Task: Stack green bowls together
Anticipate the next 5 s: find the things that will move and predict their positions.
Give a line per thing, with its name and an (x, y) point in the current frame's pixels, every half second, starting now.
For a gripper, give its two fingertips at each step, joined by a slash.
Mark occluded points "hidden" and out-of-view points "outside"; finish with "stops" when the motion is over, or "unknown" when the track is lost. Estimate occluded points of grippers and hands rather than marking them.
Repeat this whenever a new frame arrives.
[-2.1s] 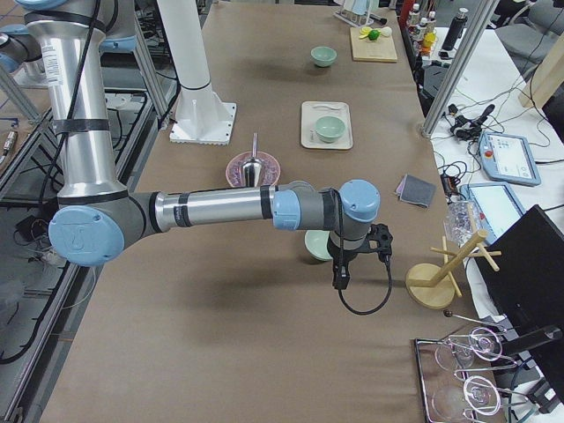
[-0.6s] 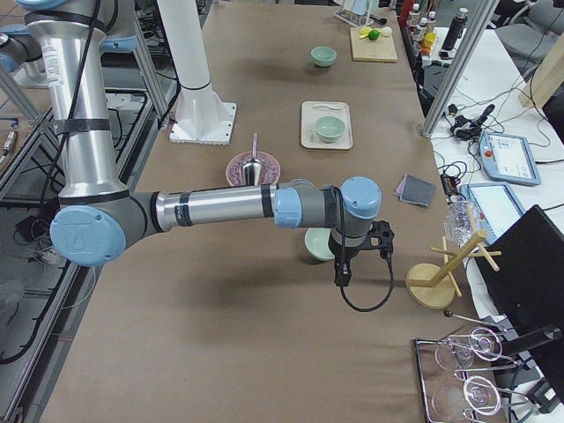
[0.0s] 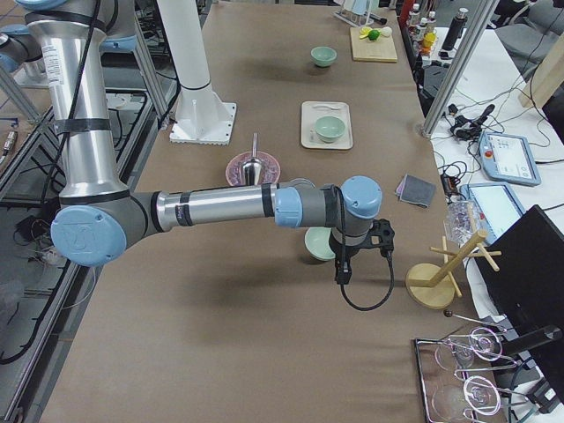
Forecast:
green bowl: (323, 56) (323, 56) (323, 56) (323, 56) (323, 56) (323, 56) (323, 57) (323, 57) (328, 52) (335, 46) (336, 61)
robot's left gripper: outside/(319, 1) outside/(319, 1) outside/(326, 4) (335, 22)/(333, 29) (335, 37)/(333, 45) (335, 40)/(333, 47) (331, 46)/(329, 52) (327, 52)/(326, 54) (327, 49)/(327, 49) (336, 41)/(336, 41) (335, 60)/(335, 61)
robot's right gripper: (337, 249)/(339, 279) (337, 248)/(339, 279) (341, 244)/(342, 274) (344, 232)/(345, 260) (345, 226)/(346, 254) (346, 224)/(347, 251) (345, 225)/(346, 252) (345, 223)/(346, 250) (346, 220)/(348, 247) (347, 211)/(349, 237) (343, 210)/(347, 234)

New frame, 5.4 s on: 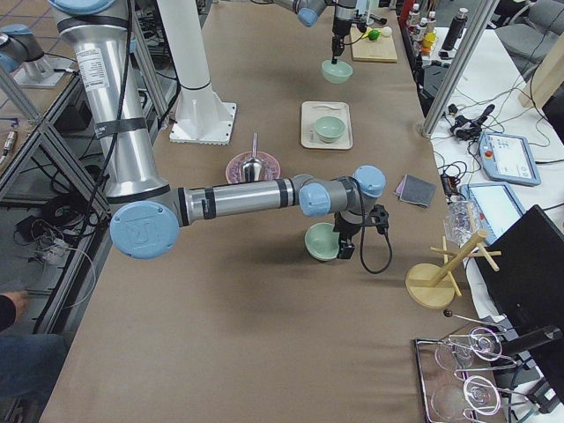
green bowl: (337, 71) (336, 72) (336, 72) (336, 78) (336, 88) (336, 99) (335, 108) (332, 115) (330, 122) stops
robot's left gripper: (335, 64)/(335, 65) (334, 66)/(334, 66) (334, 66)/(334, 66) (334, 66)/(334, 66) (331, 71)/(331, 71) (333, 90)/(333, 90) (334, 104)/(334, 104) (330, 112)/(330, 112) (329, 113)/(330, 114) (332, 112)/(333, 115) (340, 99)/(343, 105)
robot's right gripper: (336, 232)/(340, 256) (333, 251)/(336, 275) (331, 257)/(333, 270) (331, 254)/(331, 255) (337, 239)/(337, 240) (347, 225)/(347, 226) (352, 215)/(352, 216) (352, 214)/(352, 215) (352, 214)/(352, 215) (352, 213)/(352, 214) (359, 195)/(359, 196)

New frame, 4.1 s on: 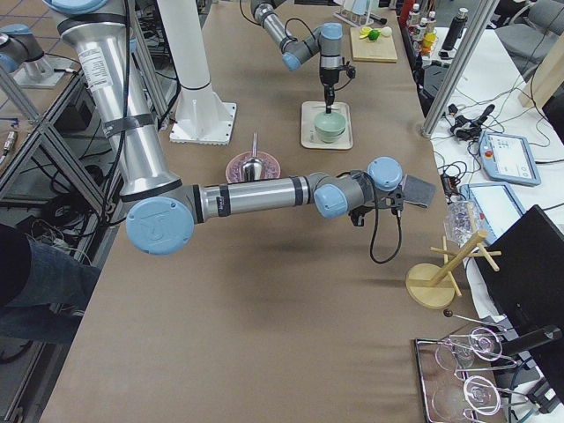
robot's left gripper: (329, 113)/(330, 114) (333, 111)/(334, 114) (343, 94)/(347, 99) (351, 70)/(354, 74) (353, 64)/(356, 68) (354, 65)/(356, 69) (353, 65)/(356, 69) (354, 65)/(357, 69) (353, 65)/(356, 69) (357, 55)/(360, 59) (360, 26)/(361, 33)
robot's right gripper: (352, 214)/(352, 215) (353, 212)/(353, 213) (359, 183)/(359, 185) (348, 144)/(348, 145) (340, 133)/(340, 134) (338, 130)/(338, 131) (336, 130)/(336, 131) (335, 129)/(335, 131) (336, 119)/(336, 135) (344, 114)/(341, 134) (351, 136)/(348, 157)

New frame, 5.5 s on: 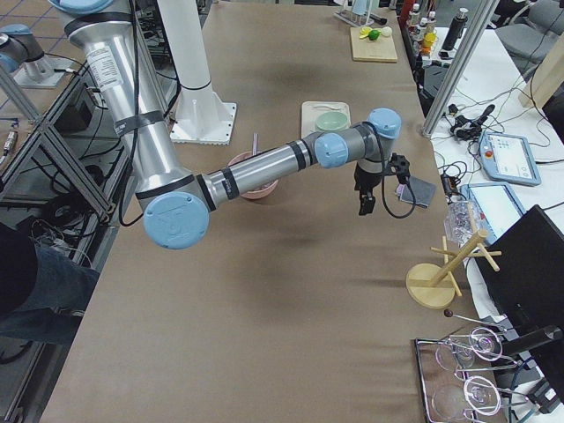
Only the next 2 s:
robot's left gripper: outside/(351, 8) outside/(340, 3) outside/(334, 1) outside outside
robot's right gripper: (358, 189)/(361, 212) (337, 250)/(344, 278) (323, 266)/(327, 296) stops

